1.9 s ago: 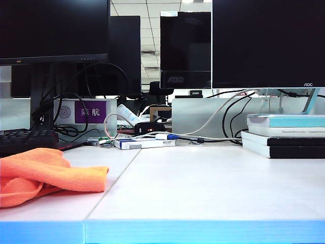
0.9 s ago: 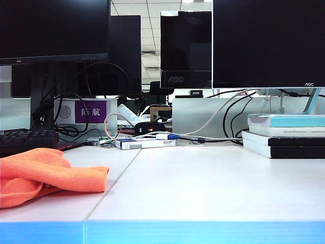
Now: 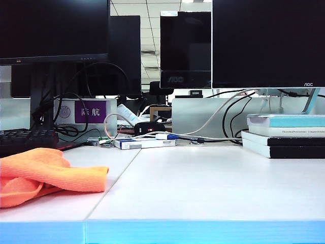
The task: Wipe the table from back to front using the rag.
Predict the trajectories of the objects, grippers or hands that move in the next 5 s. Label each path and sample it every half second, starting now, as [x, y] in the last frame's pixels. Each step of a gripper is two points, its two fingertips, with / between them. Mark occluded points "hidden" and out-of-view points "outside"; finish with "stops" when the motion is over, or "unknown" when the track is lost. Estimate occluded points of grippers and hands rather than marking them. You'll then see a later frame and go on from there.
orange rag: [41, 176] [41, 176] [41, 176] [41, 179] [39, 179] [34, 185] [30, 191] [44, 182] [57, 175] [61, 169] [74, 160]
robot's left gripper: outside [48, 56]/[48, 56] [28, 117]/[43, 116] [31, 170]/[46, 171] [31, 195]/[31, 195] [17, 203]/[17, 203] [9, 207]/[10, 207] [47, 189]/[48, 189] [67, 189]/[67, 189] [76, 177]/[77, 177] [90, 167]/[90, 167]

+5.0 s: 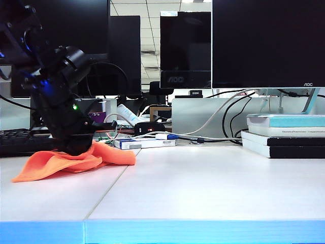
orange rag: [75, 160] [83, 157] [95, 153] [98, 151] [103, 148] [103, 146] stops
robot's left gripper: [91, 166]/[92, 166] [98, 162]/[99, 162] [109, 158]/[109, 158] [107, 154]/[107, 154] [113, 152]/[113, 152] [113, 149]/[113, 149] [112, 148]/[123, 147] [109, 127]/[121, 126] [107, 110]/[119, 108] [115, 64]/[115, 64] [112, 61]/[112, 61]

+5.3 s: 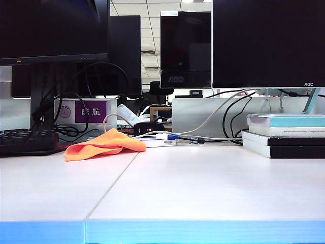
robot's left gripper: [103, 16]/[103, 16] outside outside outside outside outside outside outside stops
robot's right gripper: outside outside outside [247, 55]/[247, 55] [265, 82]/[265, 82] [266, 89]/[266, 89] [266, 89]/[266, 89] [266, 89]/[266, 89] [266, 89]/[266, 89] [278, 83]/[278, 83] outside

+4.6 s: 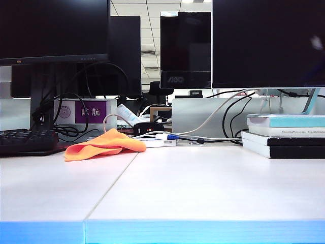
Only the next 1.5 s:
robot's right gripper: [304, 83]/[304, 83] outside outside outside

